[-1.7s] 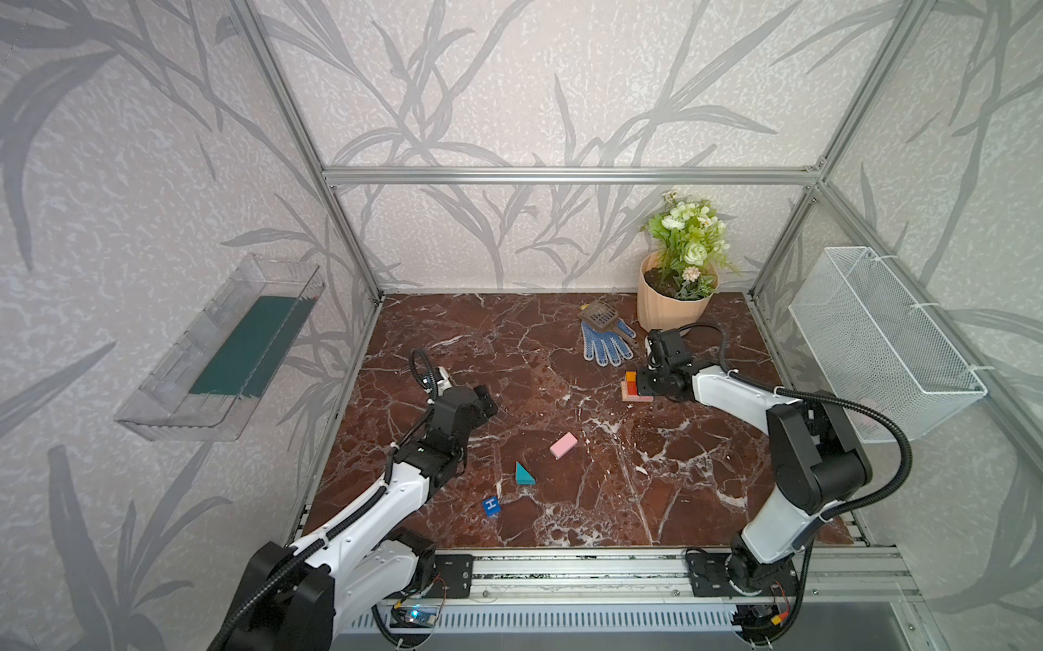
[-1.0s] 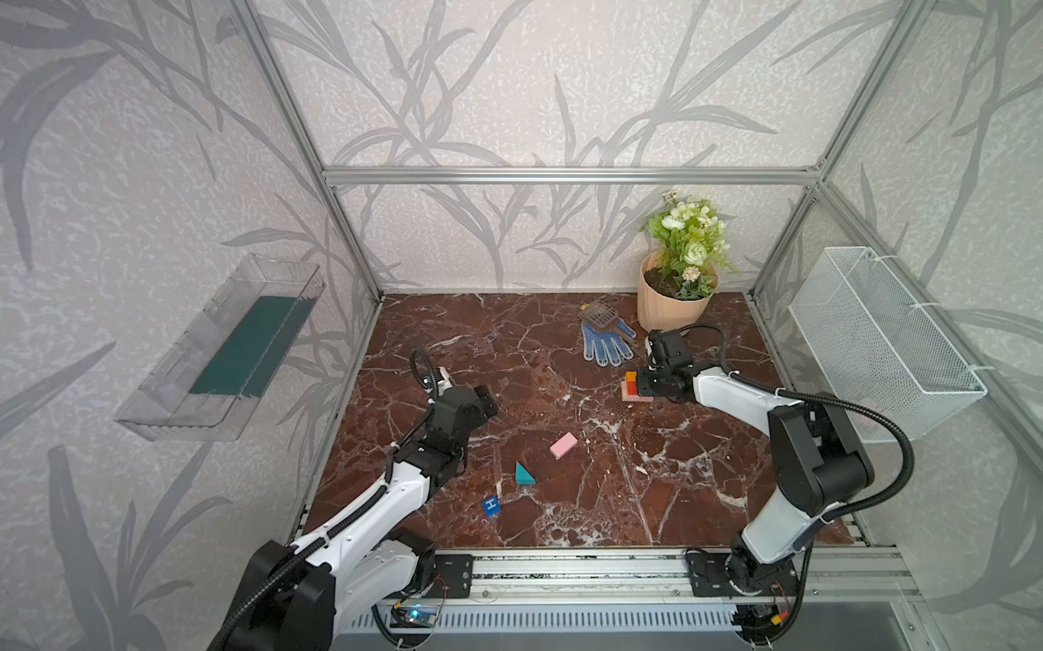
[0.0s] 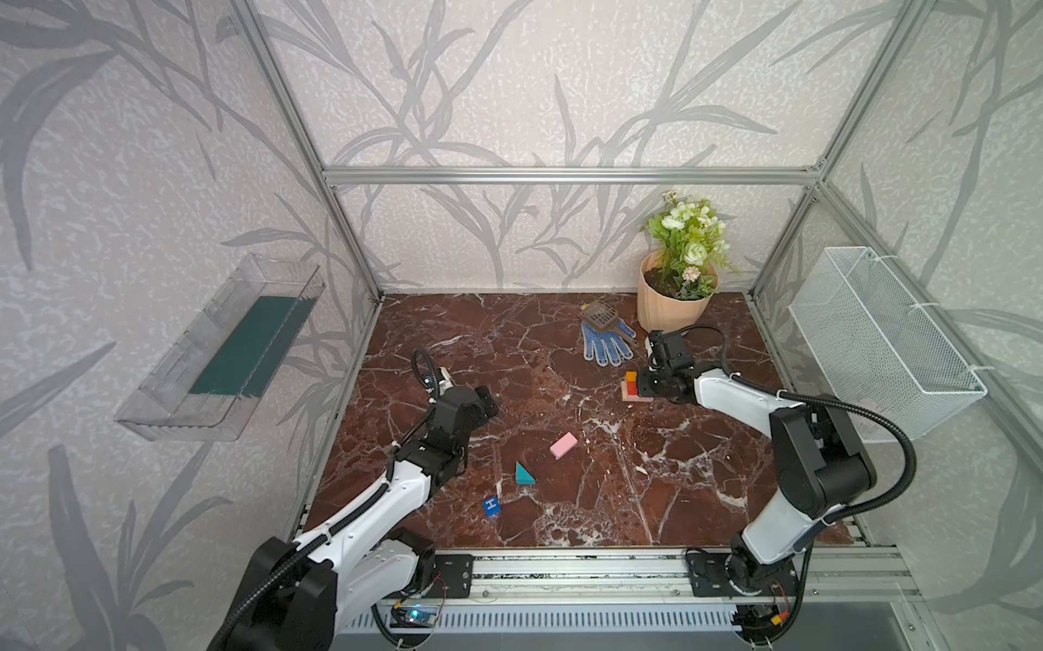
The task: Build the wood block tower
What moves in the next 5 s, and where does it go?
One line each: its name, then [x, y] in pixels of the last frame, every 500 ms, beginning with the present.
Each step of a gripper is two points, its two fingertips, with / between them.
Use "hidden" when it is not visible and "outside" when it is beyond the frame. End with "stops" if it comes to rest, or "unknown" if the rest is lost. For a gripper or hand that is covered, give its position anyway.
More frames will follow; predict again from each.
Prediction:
blue cube: [491, 506] [491, 506] [491, 506] [491, 506] [491, 506] [491, 506] hidden hidden hidden hidden [535, 452]
robot's left gripper: [449, 406]/[485, 388] [450, 406]/[486, 388] [445, 406]/[481, 386] [420, 413]/[456, 386] [411, 416]/[448, 389] stops
robot's right gripper: [638, 382]/[653, 382] [638, 382]/[653, 381] [636, 384]/[663, 381] [539, 483]/[566, 457] [513, 572]/[516, 524] [510, 537]/[500, 502] [502, 536]/[488, 507] [497, 524]/[486, 499] [495, 517]/[489, 502] [495, 516]/[490, 503] [524, 481]/[519, 467]

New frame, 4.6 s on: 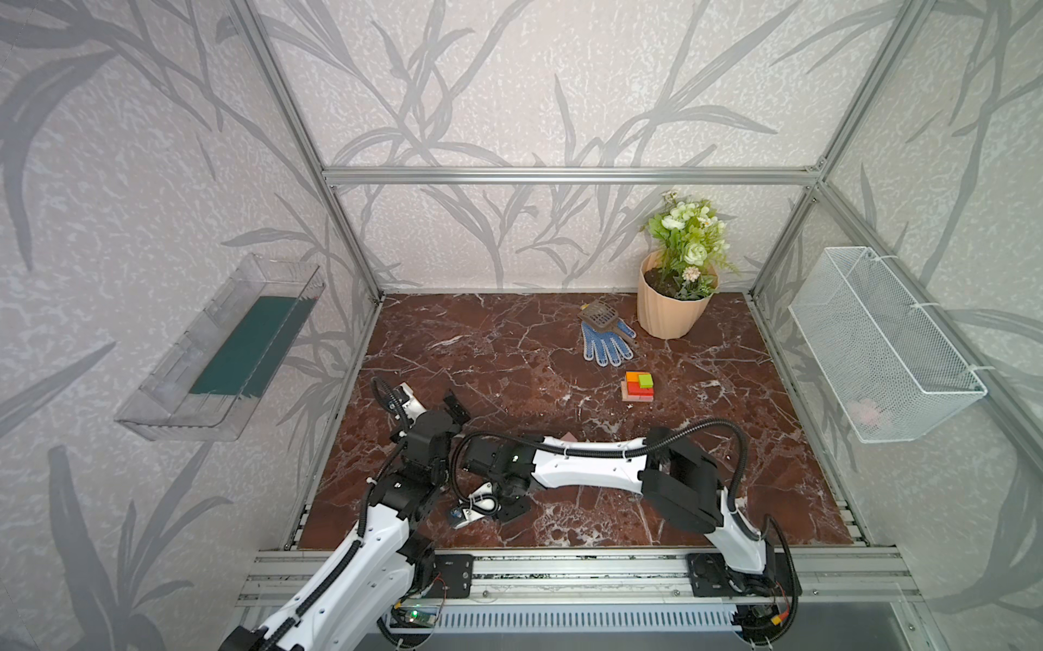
blue cube: hidden [535, 452] [587, 398] [611, 387] [629, 378] stops
robot's right gripper: [497, 516]/[492, 503] [537, 454]/[533, 439] [591, 397]/[591, 383] [612, 397]/[613, 385] [626, 385]/[628, 374] [631, 388]/[630, 377] [631, 382]/[629, 371] [631, 385]/[629, 374] stops

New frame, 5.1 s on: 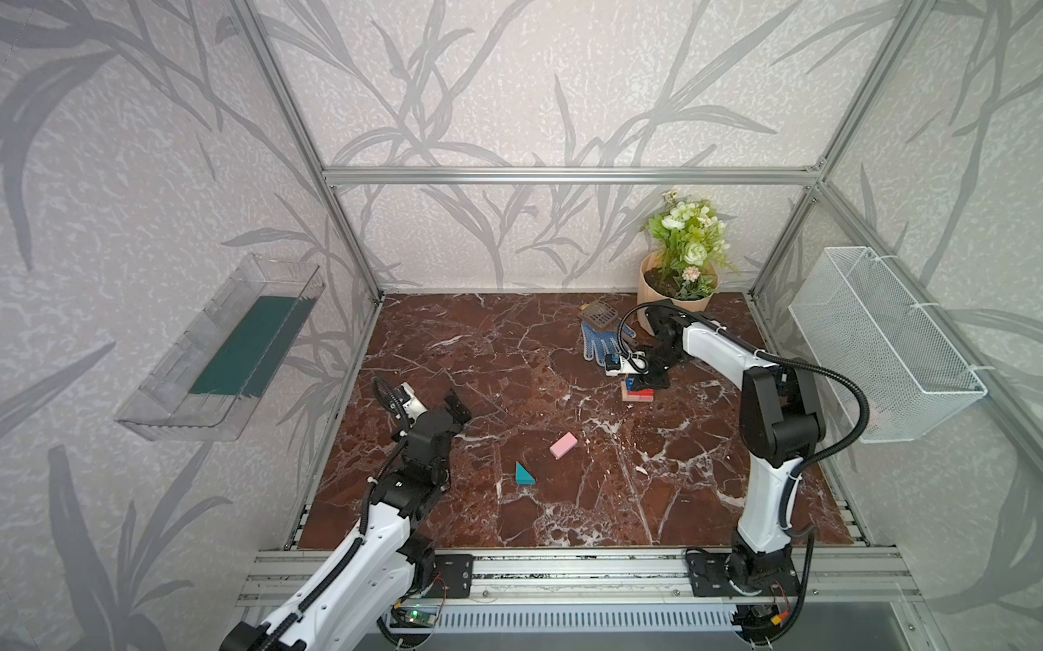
robot's left gripper: [412, 414]/[449, 390] [413, 413]/[451, 390] [439, 394]/[476, 379] [485, 383]/[518, 376] [564, 383]/[589, 383] [590, 387]/[608, 388] [600, 385]/[613, 386] [607, 379]/[620, 380] stops
robot's right gripper: [633, 390]/[631, 379] [633, 392]/[629, 371] [623, 369]/[639, 334] [632, 389]/[666, 363] [684, 364]/[723, 376] [687, 376]/[709, 385] [667, 375]/[685, 381] [661, 376]/[677, 381] [657, 377]/[673, 381] stops

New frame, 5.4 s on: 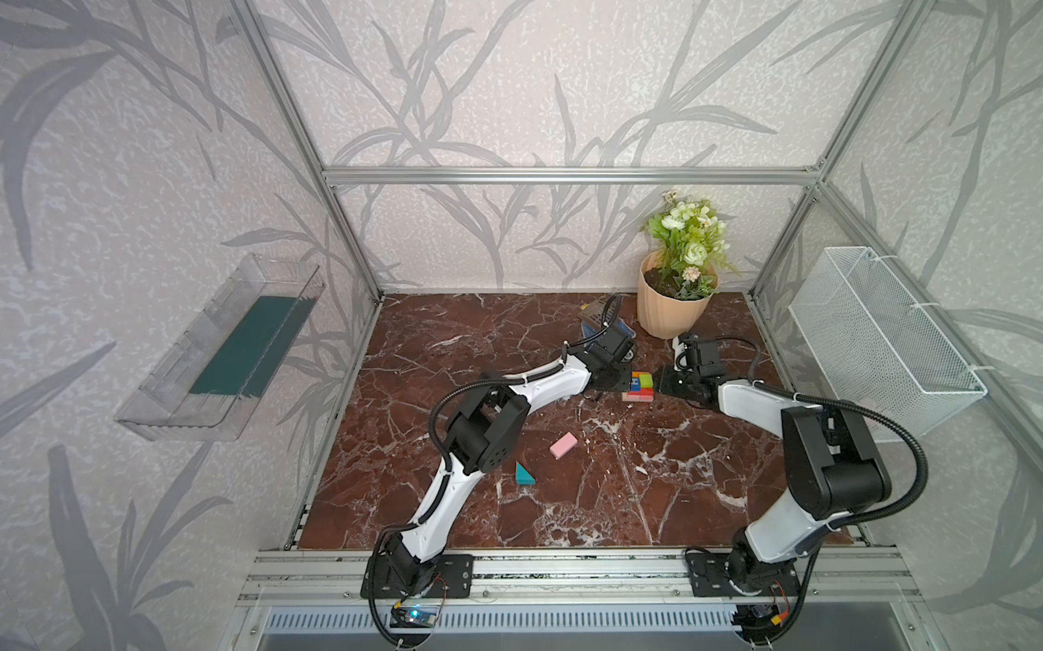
robot's right gripper: [652, 378]/[665, 381] [652, 380]/[665, 383] [653, 381]/[666, 383] [658, 378]/[673, 381] [652, 359]/[664, 362] [643, 361]/[653, 362] [641, 368]/[650, 369] [644, 367]/[653, 368] [664, 369]/[673, 372] [663, 388]/[672, 390] [650, 395]/[659, 397]

